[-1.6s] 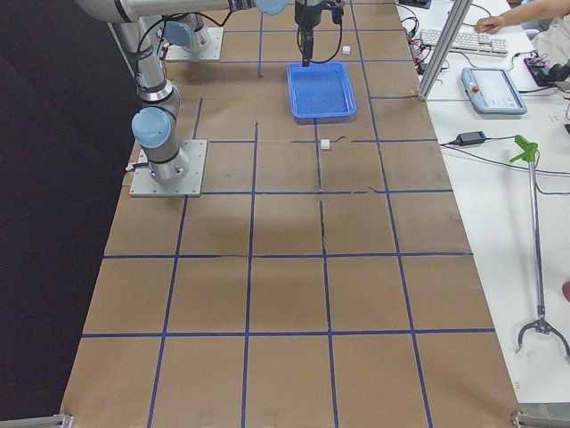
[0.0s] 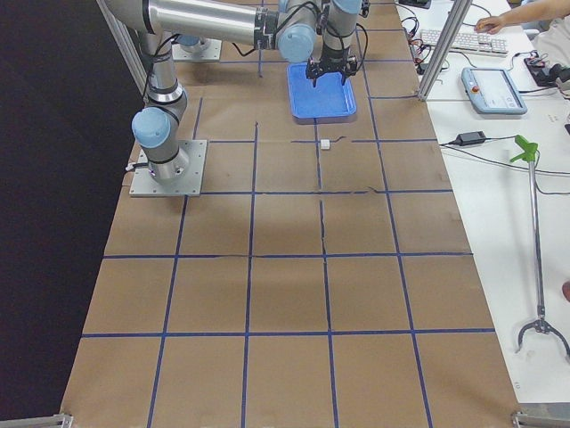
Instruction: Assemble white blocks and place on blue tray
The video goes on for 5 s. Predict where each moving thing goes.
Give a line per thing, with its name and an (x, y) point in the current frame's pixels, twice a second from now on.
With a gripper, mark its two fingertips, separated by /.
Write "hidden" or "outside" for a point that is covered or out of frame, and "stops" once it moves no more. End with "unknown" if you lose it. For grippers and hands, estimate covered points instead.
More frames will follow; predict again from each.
small white block: hidden hidden (346, 50) (340, 51) (321, 68) (316, 77) (315, 84) (314, 88) (314, 88) hidden hidden
robot's left gripper: (347, 36)/(347, 47) (345, 45)/(344, 54) (345, 47)/(345, 52) (342, 48)/(340, 53) (321, 68)/(315, 70) (318, 77)/(311, 78) (320, 86)/(312, 87) (324, 84)/(307, 87) (323, 53)/(302, 56) (304, 2)/(285, 5) outside
robot's right gripper: (315, 86)/(342, 85) (314, 105)/(339, 106) (313, 127)/(337, 127) (310, 139)/(332, 138) (309, 145)/(331, 144) (310, 146)/(330, 145) (316, 146)/(325, 145) (321, 144)/(330, 143) (327, 133)/(337, 132) (319, 103)/(328, 102) (311, 87)/(320, 86)

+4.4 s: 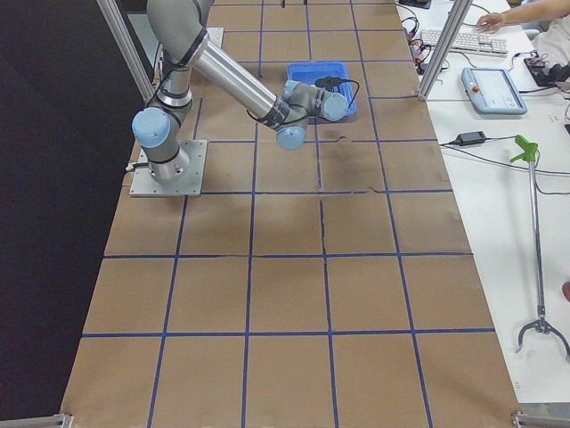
robot's left gripper: (306, 11)/(286, 13) outside outside stops
robot's right gripper: (322, 111)/(331, 110) (312, 88)/(321, 87) (311, 92)/(319, 91) (310, 95)/(318, 94) (310, 96)/(318, 96) (311, 96)/(319, 95) (312, 96)/(320, 95) (312, 96)/(319, 95) (311, 96)/(320, 95) (311, 93)/(326, 93) (322, 87)/(343, 90)

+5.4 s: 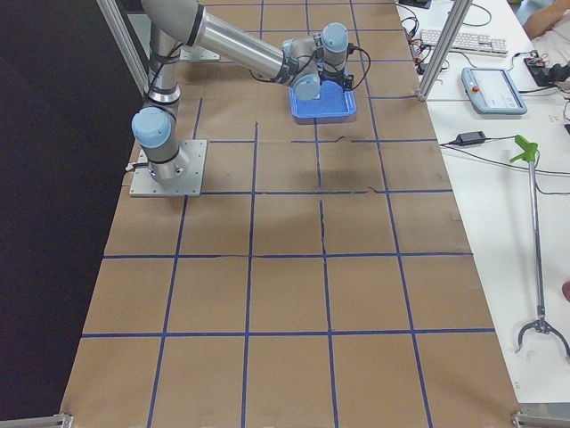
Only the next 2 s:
robot's right gripper: (323, 84)/(343, 91) (321, 80)/(340, 92) (315, 67)/(325, 84) (316, 57)/(318, 75) (309, 54)/(309, 71)

